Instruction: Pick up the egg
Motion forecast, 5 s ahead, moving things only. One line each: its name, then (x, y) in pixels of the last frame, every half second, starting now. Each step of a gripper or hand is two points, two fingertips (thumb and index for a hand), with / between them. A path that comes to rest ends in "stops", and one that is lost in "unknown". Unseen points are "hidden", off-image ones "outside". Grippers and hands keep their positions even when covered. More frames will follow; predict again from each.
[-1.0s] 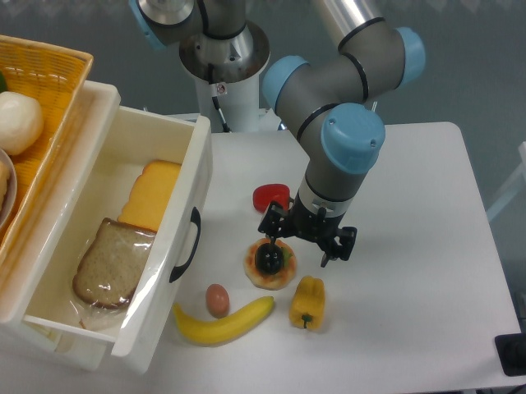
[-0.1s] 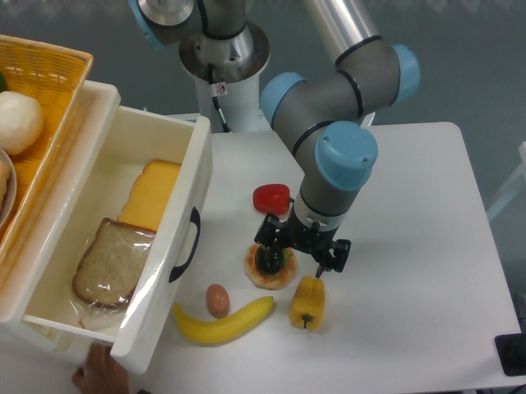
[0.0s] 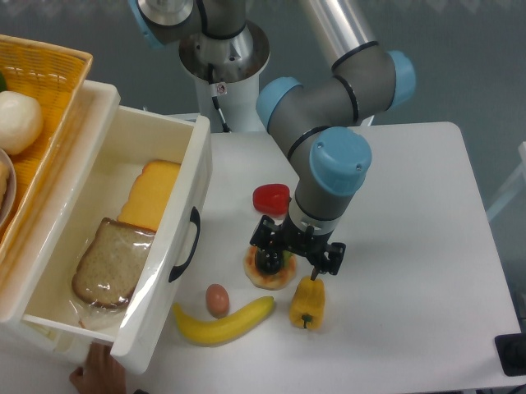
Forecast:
white drawer unit: (95, 226) (87, 219) (84, 217) stops
orange wicker basket with food: (33, 127) (26, 124) (23, 122) stops
human hand: (79, 368)/(95, 339) (76, 363)/(93, 333) (73, 361)/(90, 330) (74, 358)/(90, 328) outside outside outside outside outside outside outside
gripper: (311, 275)/(265, 258) (285, 274)/(239, 261) (260, 278)/(216, 268) (253, 281)/(208, 274) (250, 286)/(205, 282) (247, 289)/(203, 285) (247, 291)/(203, 287) (246, 295)/(202, 291) (241, 297)/(201, 292) stops

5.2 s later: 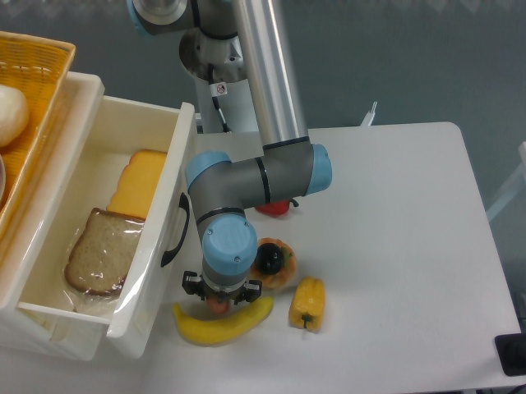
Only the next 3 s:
brown egg: (217, 300) (219, 300) (220, 300) (228, 304) (253, 290) (283, 269) (286, 254)
gripper: (236, 299)/(205, 295) (234, 299)/(207, 295) (231, 300)/(210, 296) (234, 305)/(215, 300) (259, 300)/(239, 291) (304, 275)/(287, 262) (299, 259)/(285, 244)

